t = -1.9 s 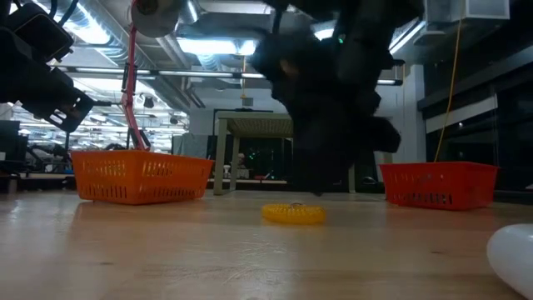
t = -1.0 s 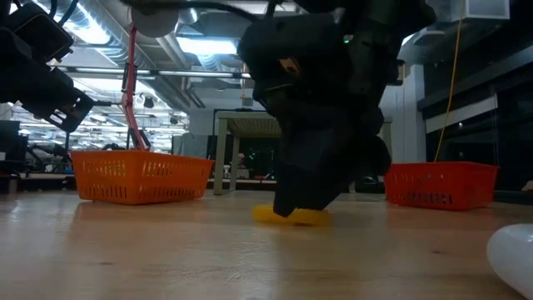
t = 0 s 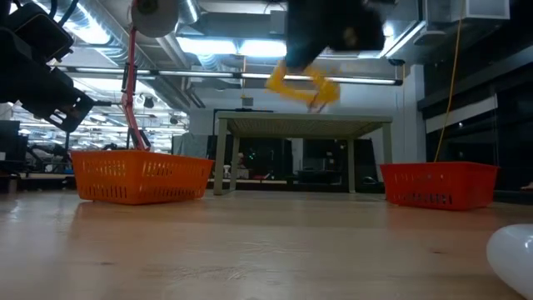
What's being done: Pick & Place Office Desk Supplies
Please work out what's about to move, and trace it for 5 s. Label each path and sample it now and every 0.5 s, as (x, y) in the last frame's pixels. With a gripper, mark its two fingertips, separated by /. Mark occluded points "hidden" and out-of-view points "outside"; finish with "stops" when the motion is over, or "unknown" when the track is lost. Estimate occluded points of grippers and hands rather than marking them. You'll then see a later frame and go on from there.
robot's left gripper: (70, 106)/(56, 96) (70, 106)/(56, 96) (70, 107)/(56, 97) (70, 106)/(56, 96) (70, 106)/(56, 96) (70, 106)/(56, 96) (70, 106)/(56, 96) (77, 105)/(64, 96) (133, 9)/outside (139, 49)/(138, 33) (125, 74)/(138, 59)
robot's right gripper: (268, 101)/(269, 101) outside outside outside outside outside outside outside outside outside outside/(361, 10)

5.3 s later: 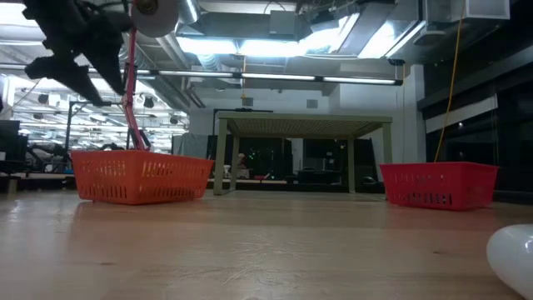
orange plastic basket: (141, 177) (141, 177) (141, 177) (141, 177) (138, 177) (151, 132) (169, 85) (197, 62) (215, 66) (232, 75) (247, 92)
robot's left gripper: (107, 101)/(124, 91) (105, 135)/(125, 131) (107, 152)/(127, 152) (101, 171)/(119, 172) (107, 181)/(117, 182) (124, 162)/(124, 162) (146, 112)/(146, 112) (188, 81)/(189, 80) (203, 84)/(203, 83) (219, 86)/(219, 86) (233, 104)/(233, 104)
robot's right gripper: outside/(356, 16) outside/(347, 16) outside/(341, 17) outside/(341, 17) outside/(341, 17) outside/(341, 17) (326, 3)/(340, 20) (324, 1)/(338, 19) outside/(330, 13) outside outside

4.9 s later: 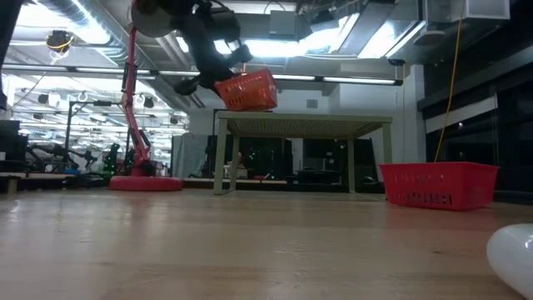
orange plastic basket: (247, 91) (244, 97) (244, 97) (245, 97) (246, 97) (247, 97) (247, 97) (252, 100) stops

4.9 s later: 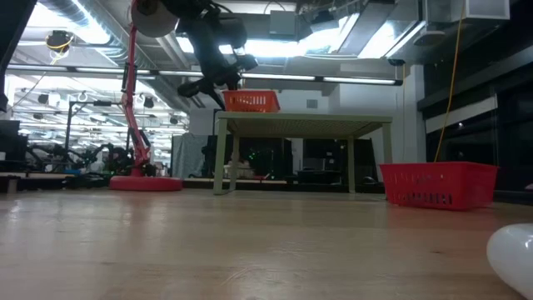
robot's left gripper: (229, 111)/(237, 107) (229, 110)/(238, 106) (226, 111)/(235, 108) (223, 110)/(240, 103) (231, 70)/(247, 62) outside outside outside outside outside outside
robot's right gripper: outside outside outside outside outside outside outside/(313, 8) (390, 84)/(420, 90) (441, 150)/(484, 151) (442, 162)/(483, 161) (448, 188)/(490, 184)

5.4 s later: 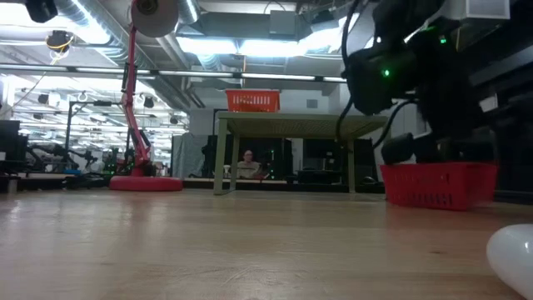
red plastic basket: (439, 185) (403, 125) (366, 65) (336, 22) (331, 46) (312, 72) (310, 86) (314, 101) (308, 101) stops
robot's right gripper: (456, 213)/(499, 208) (454, 199)/(457, 199) (422, 123)/(423, 123) (361, 40)/(361, 40) (357, 67)/(357, 67) (335, 91)/(335, 91) (329, 105)/(329, 105) (333, 124)/(333, 124) (326, 127)/(326, 127) (322, 126)/(322, 126) (323, 135)/(323, 135)

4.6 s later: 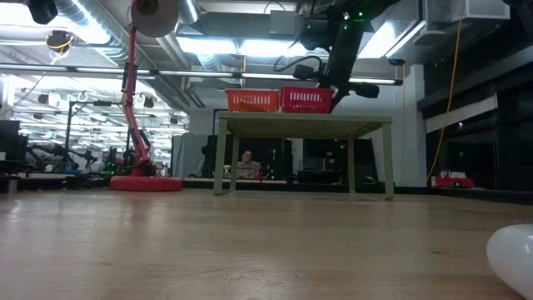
robot's right gripper: (323, 126)/(323, 126) (320, 134)/(320, 134) (325, 133)/(325, 133) (329, 132)/(329, 132) (326, 131)/(327, 132) (324, 127)/(324, 127) (327, 127)/(327, 127) (326, 127)/(326, 127) (324, 130)/(324, 130) (321, 129)/(327, 131) (318, 122)/(334, 127)

